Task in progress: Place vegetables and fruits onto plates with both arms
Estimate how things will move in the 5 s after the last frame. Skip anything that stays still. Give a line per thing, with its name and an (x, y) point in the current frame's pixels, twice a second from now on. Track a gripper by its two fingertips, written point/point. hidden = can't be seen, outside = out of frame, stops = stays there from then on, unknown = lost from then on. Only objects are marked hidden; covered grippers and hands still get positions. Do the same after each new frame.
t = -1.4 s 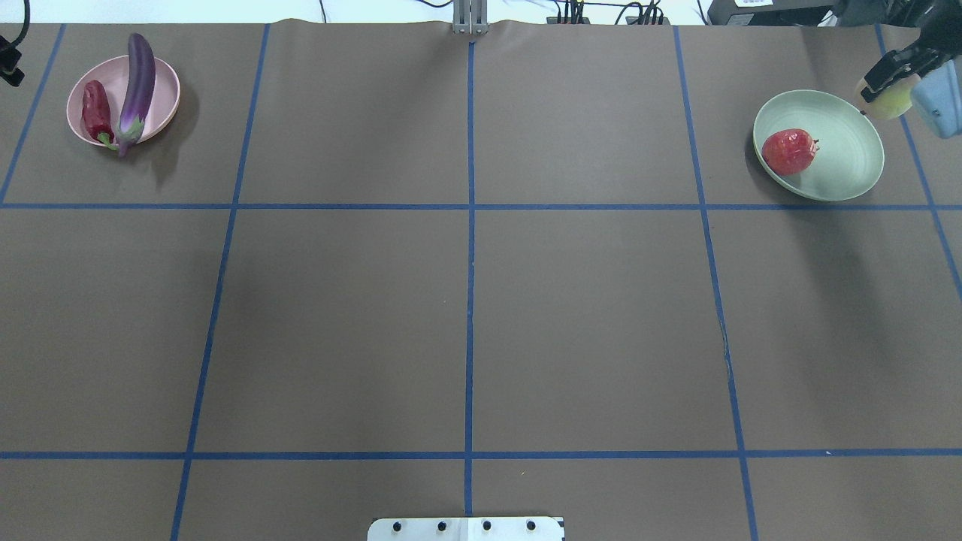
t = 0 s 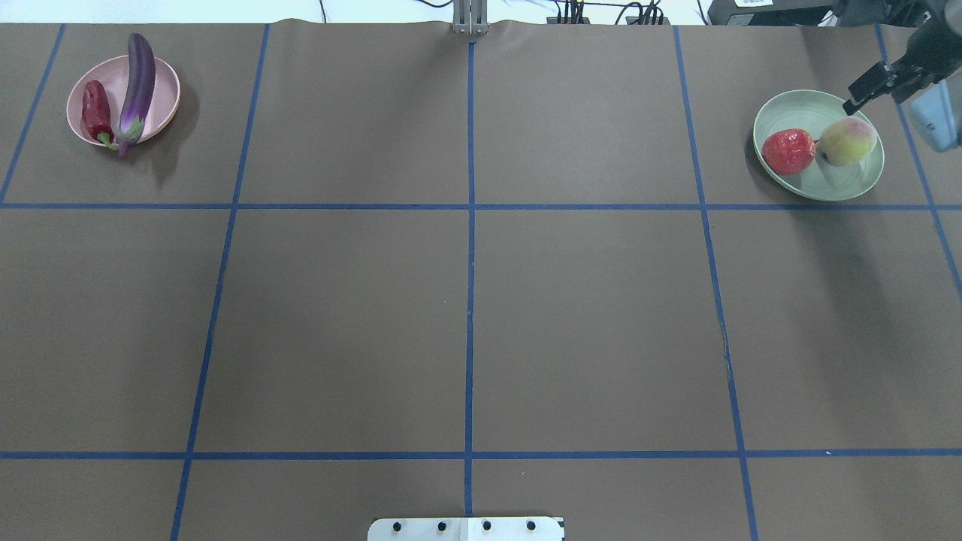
robot's right gripper: (847, 113)/(892, 102) (907, 102)/(960, 97) outside outside outside outside outside outside outside stops

